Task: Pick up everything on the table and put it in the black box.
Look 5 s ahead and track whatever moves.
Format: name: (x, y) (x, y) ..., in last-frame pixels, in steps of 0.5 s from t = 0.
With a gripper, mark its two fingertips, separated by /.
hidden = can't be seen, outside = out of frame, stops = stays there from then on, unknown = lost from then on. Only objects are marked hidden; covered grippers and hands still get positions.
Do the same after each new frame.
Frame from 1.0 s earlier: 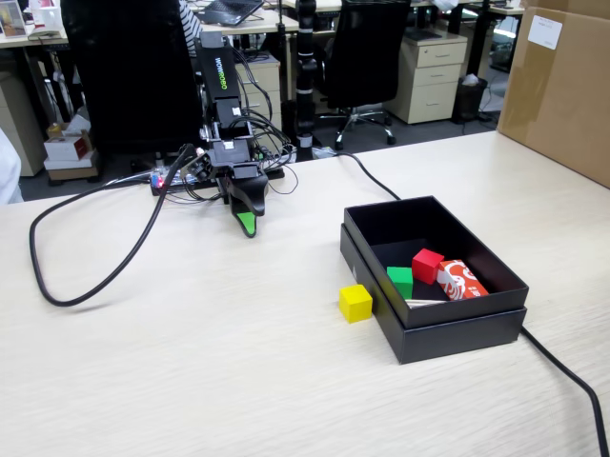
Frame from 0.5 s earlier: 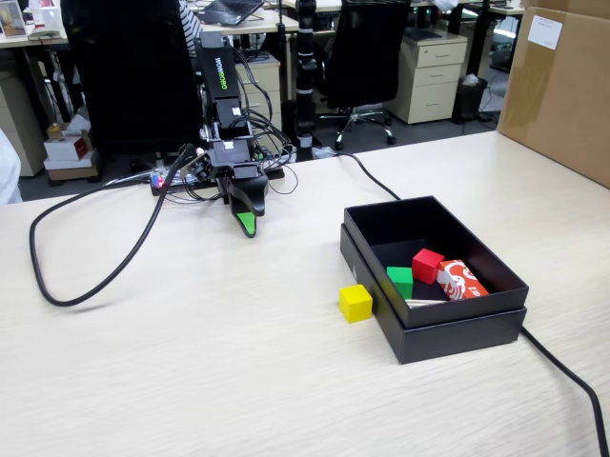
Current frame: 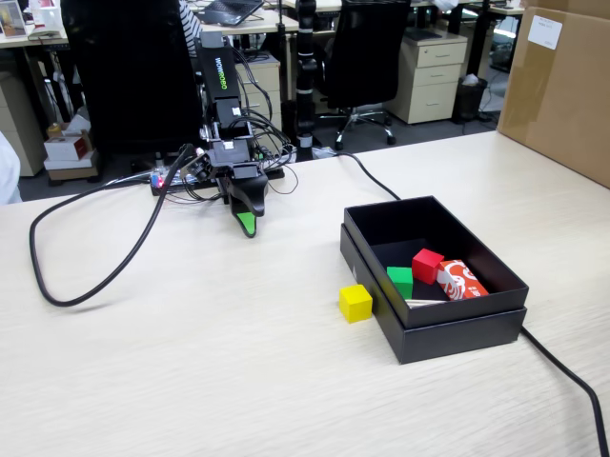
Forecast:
yellow cube: (356, 304) (356, 304) (356, 304) (356, 304) (354, 302) (348, 292) (372, 217) (402, 228) (396, 243) (399, 252) (399, 255)
black robot gripper: (251, 235)/(260, 214) (251, 222)/(262, 218) (274, 221)/(292, 223) (323, 254)/(347, 260) (339, 284)/(365, 298) (339, 288)/(353, 302) (363, 224)/(381, 229) (395, 230)/(414, 236) (377, 226)/(401, 228) (351, 190)/(382, 175) (280, 190)/(297, 179)

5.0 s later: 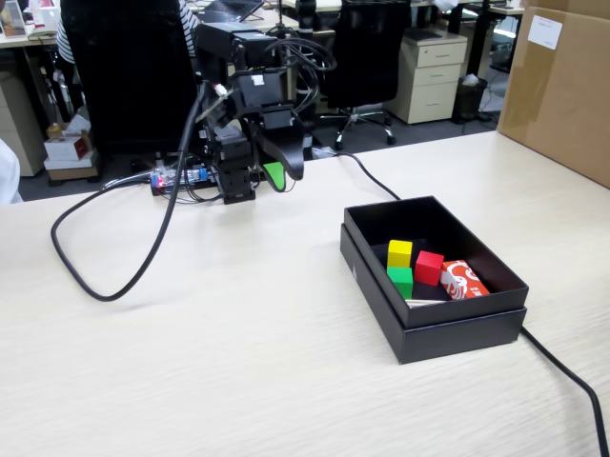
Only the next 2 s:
black robot gripper: (280, 190)/(297, 179) (255, 216)/(260, 206) (253, 237)/(255, 213) stops

